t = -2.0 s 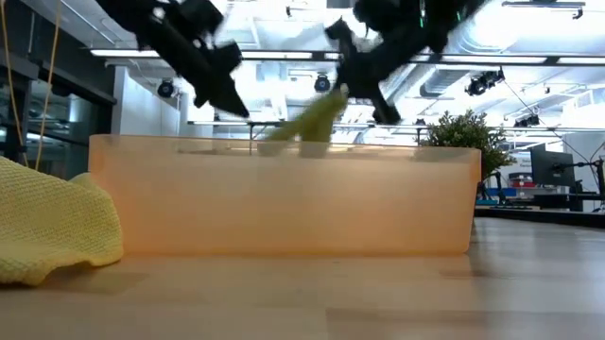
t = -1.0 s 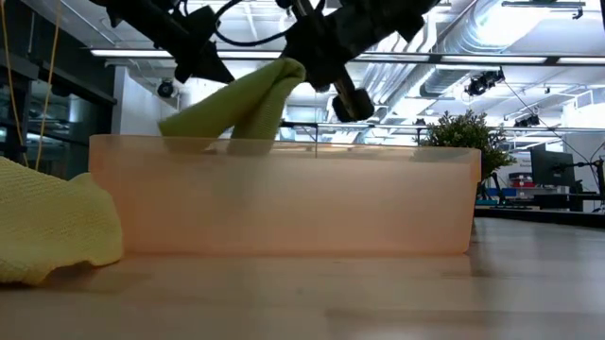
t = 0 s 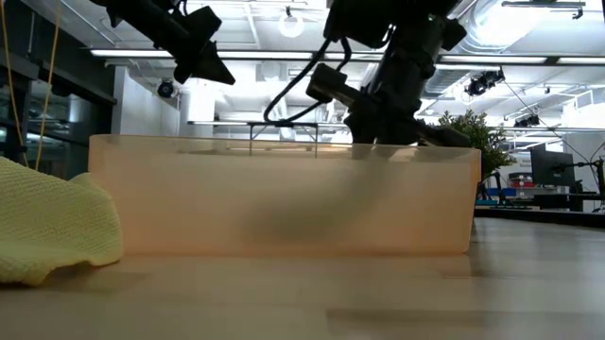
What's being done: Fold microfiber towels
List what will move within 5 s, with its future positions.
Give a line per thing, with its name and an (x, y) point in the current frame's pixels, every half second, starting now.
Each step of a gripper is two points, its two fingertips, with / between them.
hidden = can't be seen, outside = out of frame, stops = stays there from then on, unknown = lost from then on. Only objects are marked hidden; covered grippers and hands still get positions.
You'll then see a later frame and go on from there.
yellow-green microfiber towel: (317, 208) (342, 213) stops
translucent orange bin: (285, 197) (301, 198) stops
robot's left gripper: (233, 83)/(233, 83) (233, 83)/(233, 83) (234, 89)/(234, 89) (242, 79)/(242, 79) (247, 70)/(247, 70) (247, 70)/(248, 69) (261, 56)/(261, 55) (280, 65)/(280, 65) stops
robot's right gripper: (358, 185)/(359, 185) (375, 192)/(394, 198) (377, 155)/(403, 164) (357, 133)/(378, 146) (436, 117)/(451, 124) (524, 135)/(536, 148) outside outside outside outside outside

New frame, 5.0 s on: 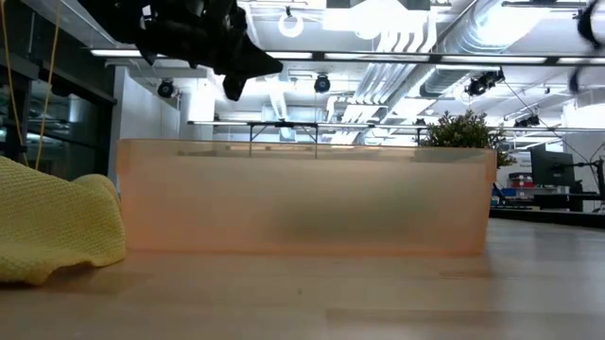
grey microfiber towel: hidden (565, 76) (423, 103) (338, 142) (306, 172) hidden hidden hidden hidden (279, 187) hidden
robot's left gripper: (282, 69)/(282, 69) outside (294, 13)/(294, 13) (286, 37)/(286, 37) (258, 107)/(258, 107) (253, 120)/(253, 120) (271, 177)/(272, 176) (262, 211)/(272, 207) (262, 214)/(264, 213) (241, 136)/(241, 136) (240, 148)/(240, 148)
robot's right gripper: outside (468, 27)/(468, 28) (388, 4)/(388, 4) (322, 53)/(322, 53) (271, 125)/(271, 125) (269, 101)/(280, 124) (317, 94)/(329, 113) (327, 102)/(341, 118) (329, 106)/(344, 120) (366, 157)/(386, 167) (343, 159)/(360, 169)

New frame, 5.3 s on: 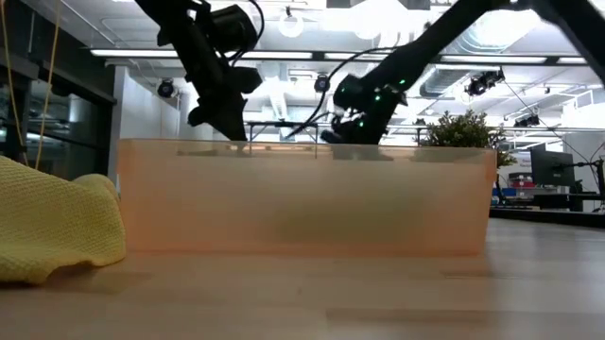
grey microfiber towel: hidden hidden hidden hidden (290, 168) (299, 150) (307, 131) (296, 131) (256, 134) (255, 113) (278, 118)
robot's left gripper: (243, 147)/(243, 147) (243, 147)/(243, 147) (243, 147)/(243, 147) (242, 147)/(242, 147) (237, 107)/(237, 107) (239, 68)/(239, 68) (239, 32)/(239, 32) (240, 22)/(240, 22) (247, 39)/(247, 39) outside (267, 8)/(267, 8)
robot's right gripper: (335, 183)/(350, 188) (341, 202)/(350, 204) (348, 205)/(352, 206) (344, 204)/(345, 204) (347, 134)/(347, 134) (372, 75)/(372, 75) (385, 55)/(385, 55) (399, 30)/(399, 30) (387, 48)/(387, 48) (366, 83)/(366, 83) (359, 105)/(361, 115)

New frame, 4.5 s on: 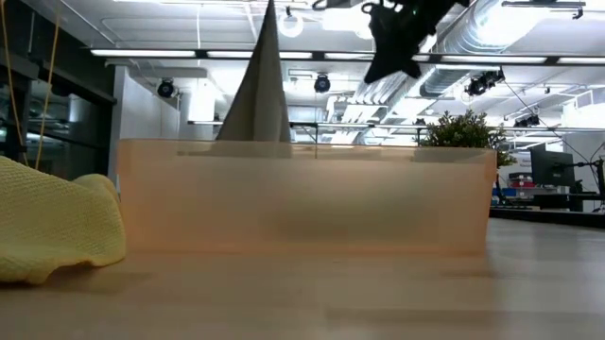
grey microfiber towel: (255, 113) (278, 118) (238, 170) (241, 165) (241, 165) (241, 165) (241, 166) (243, 167) (247, 166) (247, 166) (255, 166)
robot's left gripper: outside (267, 8)/(267, 8) (246, 114)/(246, 114) (236, 103)/(236, 103) (236, 103)/(236, 103) (236, 103)/(236, 103) (235, 104)/(235, 104) (237, 105)/(237, 105) (241, 103)/(241, 103) stops
robot's right gripper: (366, 83)/(366, 83) (359, 105)/(361, 115) (337, 144)/(339, 153) (311, 206)/(316, 212) (301, 204)/(304, 207) (304, 213)/(308, 213) (309, 198)/(309, 198) (321, 167)/(321, 167) (310, 204)/(316, 205) (311, 217)/(315, 217) (309, 214)/(311, 214)

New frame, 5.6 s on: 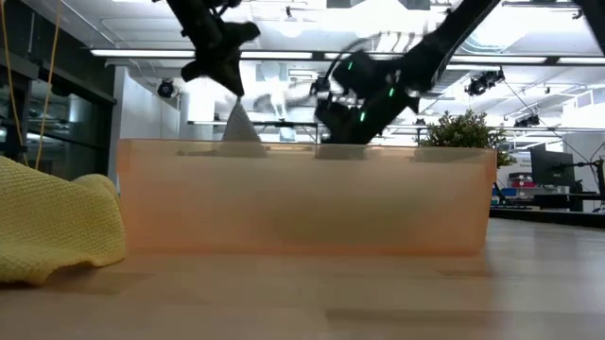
grey microfiber towel: (267, 165) (281, 144) (295, 129) (303, 139) (310, 149) (307, 160) (305, 172) hidden hidden hidden hidden
robot's left gripper: (240, 96)/(240, 96) (232, 59)/(232, 59) (234, 25)/(234, 25) (249, 34)/(249, 34) (180, 91)/(180, 91) (177, 67)/(177, 67) (196, 118)/(196, 118) (206, 157)/(206, 157) (204, 163)/(204, 163) (205, 164)/(205, 164) (215, 160)/(215, 160)
robot's right gripper: (309, 174)/(310, 174) (362, 88)/(362, 88) (377, 52)/(377, 52) (395, 62)/(395, 62) (437, 72)/(437, 72) (424, 68)/(424, 68) (408, 130)/(408, 130) (399, 170)/(399, 170) (387, 187)/(387, 187) (378, 196)/(378, 196) (383, 193)/(383, 193)

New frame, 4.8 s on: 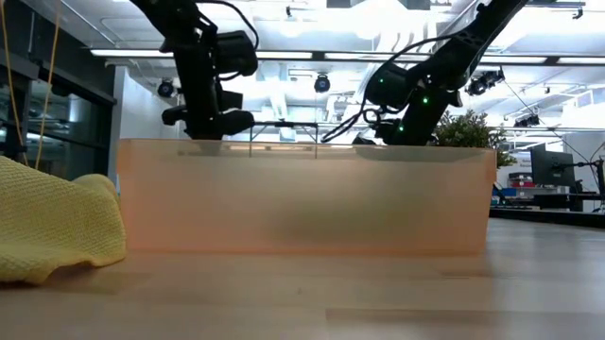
robot's left gripper: (214, 161)/(214, 161) (211, 161)/(211, 161) (208, 164)/(208, 164) (206, 162)/(209, 163) (205, 148)/(212, 146) (200, 184)/(197, 181) (187, 223)/(180, 228) (183, 226)/(180, 228) (181, 227)/(180, 227) (181, 212)/(181, 212) (192, 176)/(192, 176)
robot's right gripper: (381, 194)/(381, 194) (383, 192)/(383, 192) (383, 192)/(383, 192) (379, 191)/(387, 192) (364, 165)/(377, 171) (379, 136)/(386, 146) (385, 140)/(390, 149) (422, 199)/(413, 198) (428, 230)/(422, 229) (417, 201)/(417, 201) (417, 165)/(417, 165)

